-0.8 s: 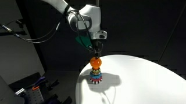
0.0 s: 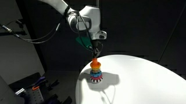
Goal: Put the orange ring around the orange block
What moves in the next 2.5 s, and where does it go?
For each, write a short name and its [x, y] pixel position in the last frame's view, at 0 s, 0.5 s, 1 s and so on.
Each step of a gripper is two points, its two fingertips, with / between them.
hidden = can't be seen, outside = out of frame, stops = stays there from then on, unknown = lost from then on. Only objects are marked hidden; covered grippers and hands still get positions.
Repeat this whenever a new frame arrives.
gripper: [94, 58]/[92, 56] [95, 57]/[92, 55] [96, 57]/[90, 52] [91, 51]/[84, 46] [83, 37]/[77, 34] [80, 25]/[73, 24]

